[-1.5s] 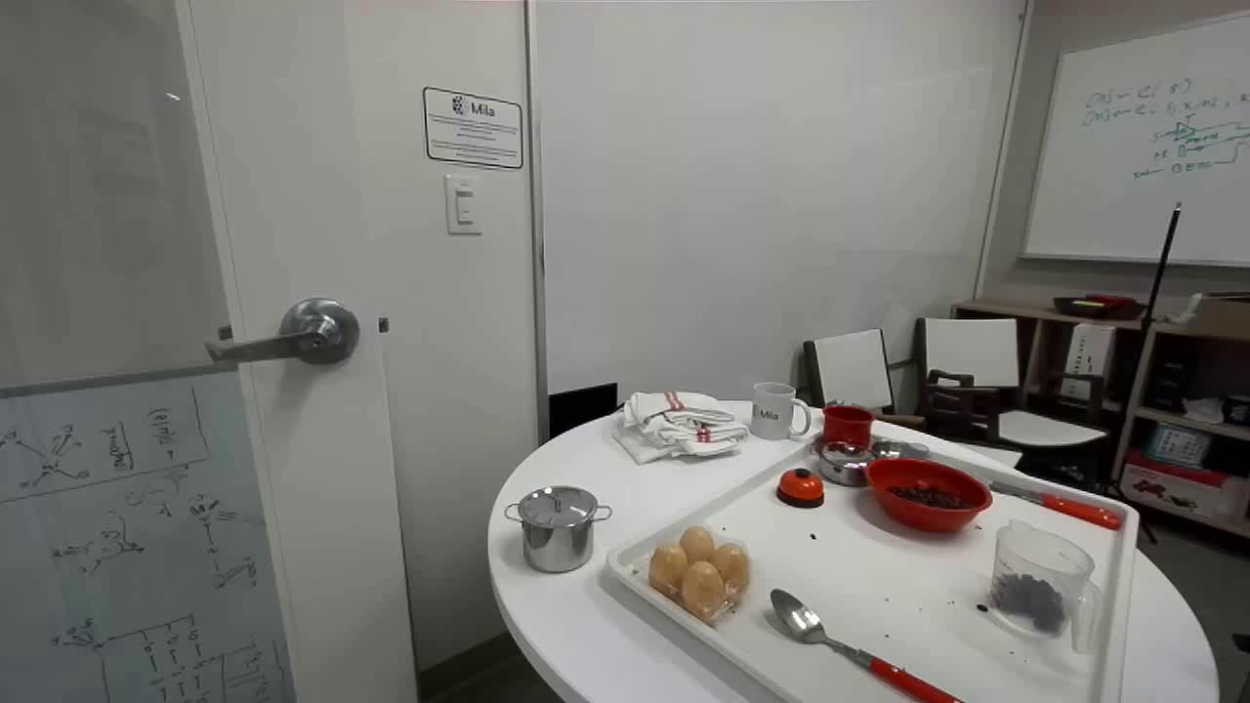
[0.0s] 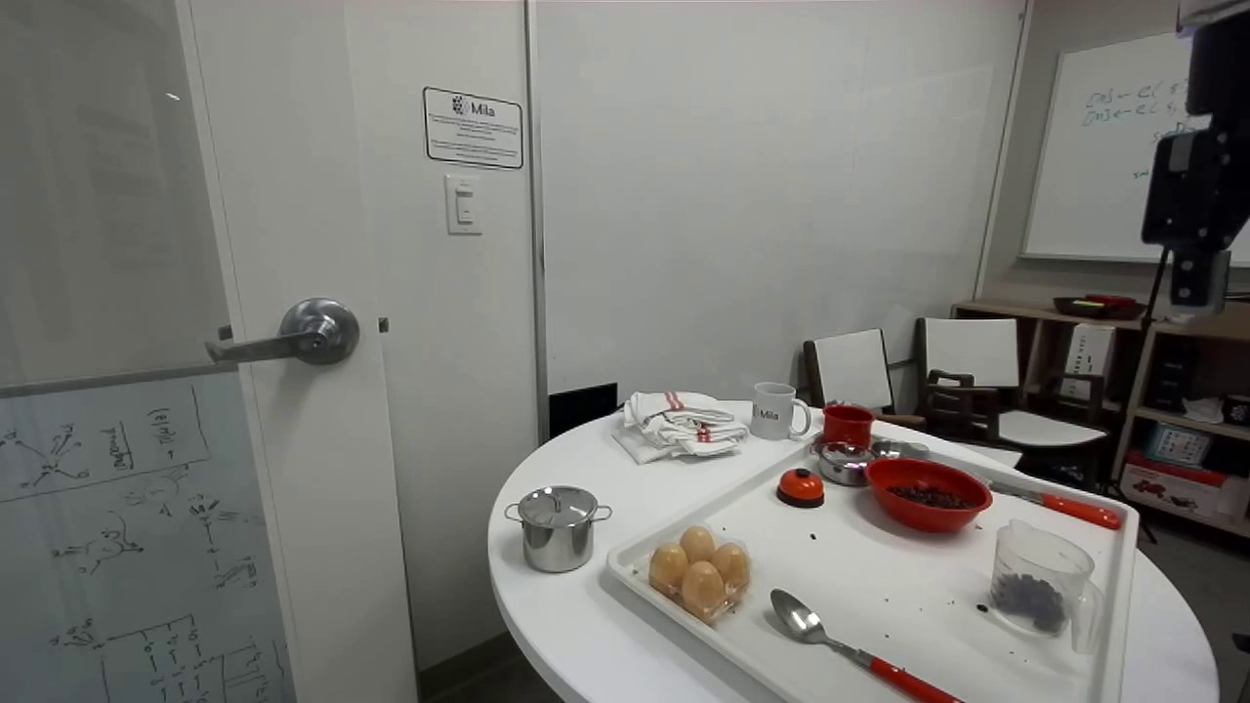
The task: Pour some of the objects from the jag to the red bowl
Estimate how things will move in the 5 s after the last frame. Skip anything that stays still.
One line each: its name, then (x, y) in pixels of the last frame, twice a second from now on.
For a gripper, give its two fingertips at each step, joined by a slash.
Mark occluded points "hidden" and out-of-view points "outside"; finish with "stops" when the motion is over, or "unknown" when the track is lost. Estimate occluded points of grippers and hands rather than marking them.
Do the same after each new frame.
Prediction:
gripper: outside/(1201, 312) outside/(1203, 404) outside/(1204, 438) outside/(1137, 467) (1224, 480)/(1098, 485) (1207, 508)/(1098, 522) (1184, 517)/(1077, 531) (1163, 544)/(1058, 557) (1169, 573)/(1064, 587) (1152, 602)/(1046, 613) (1118, 579)/(1017, 584)

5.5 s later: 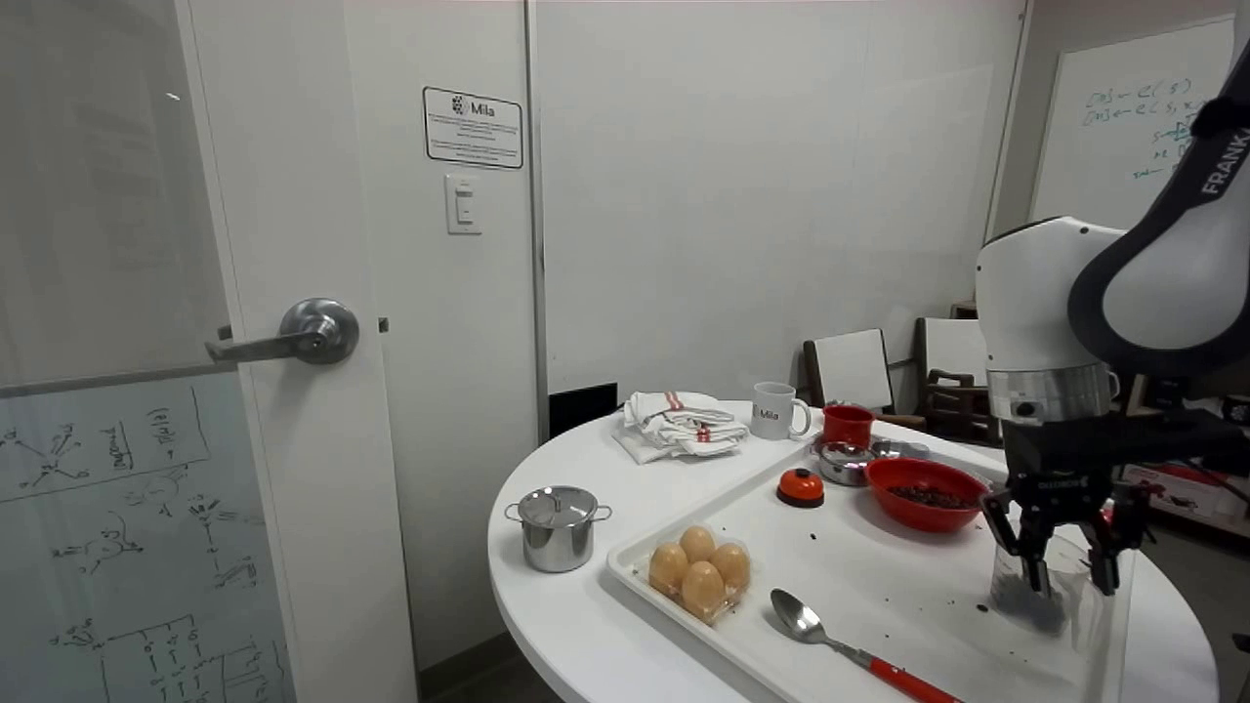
clear plastic measuring jug: (1041, 582) (1040, 574) (1025, 514) (984, 454) (979, 459) (962, 447) (943, 440) (954, 437) (957, 430) (964, 421) (975, 379)
small dark pieces: (1027, 600) (1027, 594) (1016, 535) (978, 480) (977, 485) (957, 474) (934, 468) (942, 467) (943, 461) (950, 454) (957, 404)
gripper: (1103, 591)/(1041, 593) (1094, 590)/(1063, 590) (1077, 514)/(1046, 517) (1030, 443)/(1002, 449) (1014, 436)/(984, 441) (983, 421)/(955, 422) (962, 411)/(935, 408) (982, 403)/(955, 402) (977, 394)/(951, 392) (986, 384)/(959, 383) (998, 334)/(970, 334)

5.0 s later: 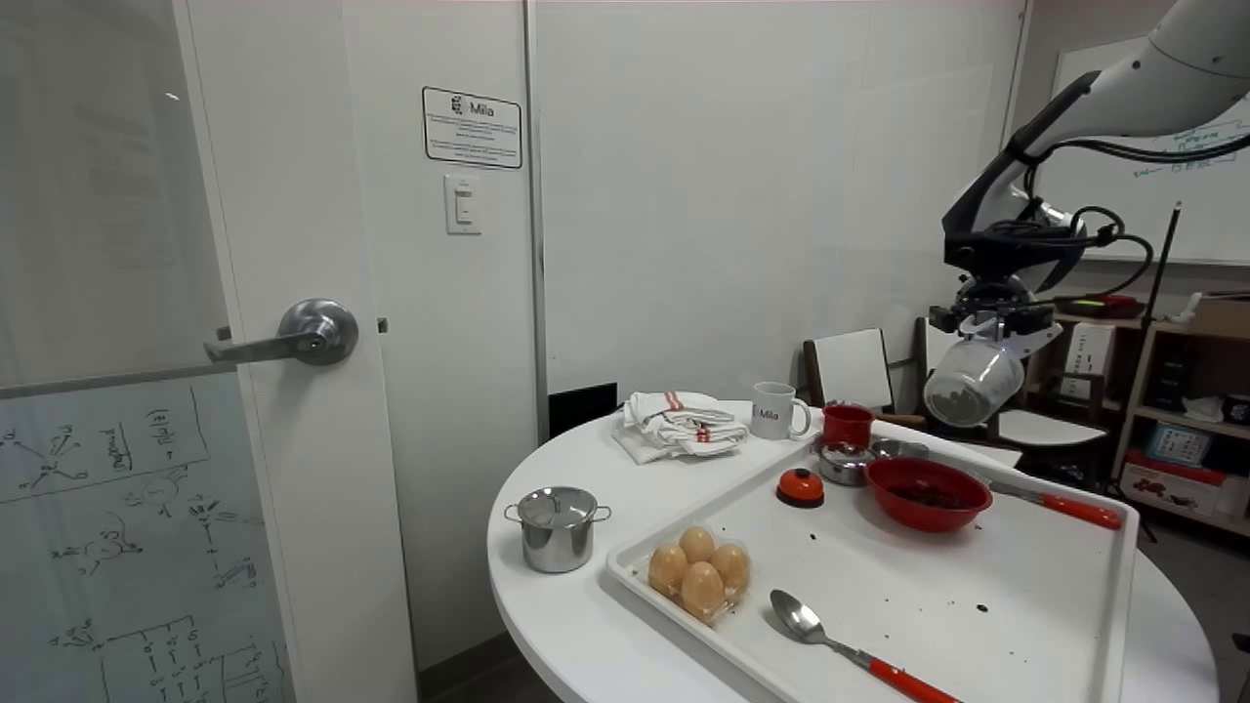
clear plastic measuring jug: (975, 379) (957, 366) (939, 353) (943, 342) (945, 336) (941, 332) stops
small dark pieces: (957, 404) (939, 387) (922, 369) (927, 360) (928, 353) (926, 349) (928, 348) (934, 340) (938, 338) (941, 340) (937, 419)
gripper: (998, 334)/(970, 334) (976, 318)/(951, 317) (967, 311)/(943, 310) (970, 302)/(946, 301) (970, 296)/(947, 295) (966, 293)/(943, 293) stops

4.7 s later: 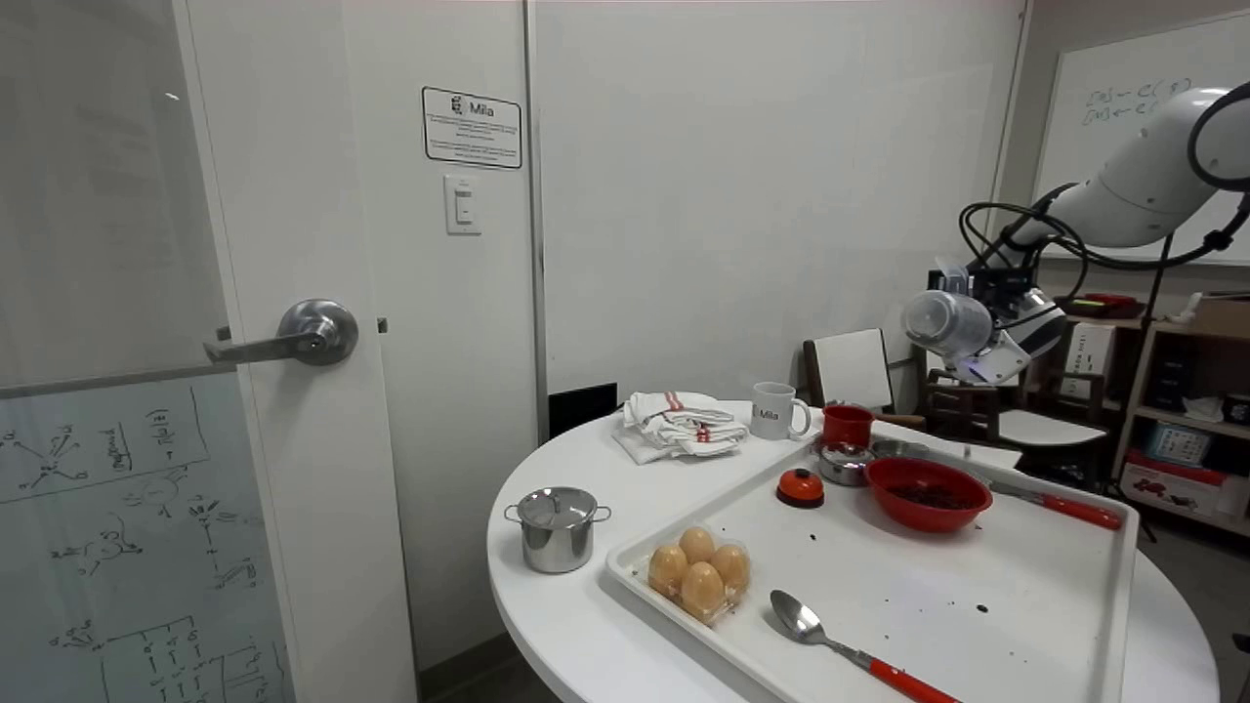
clear plastic measuring jug: (947, 320) (936, 331) (920, 367) (902, 409) (905, 438) (910, 466) (917, 494) (943, 526) (962, 549) stops
small dark pieces: (943, 342) (932, 486) (932, 496) (932, 496) (932, 496) (932, 496) (932, 496) hidden hidden hidden (932, 496)
gripper: (969, 282)/(946, 283) (959, 290)/(936, 291) (937, 323)/(914, 325) (915, 366)/(893, 368) (890, 394)/(869, 394) (895, 425)/(871, 423) (939, 483)/(912, 482) (975, 524)/(948, 524) (988, 552)/(948, 551) (1007, 534)/(920, 531) (1004, 442)/(920, 437)

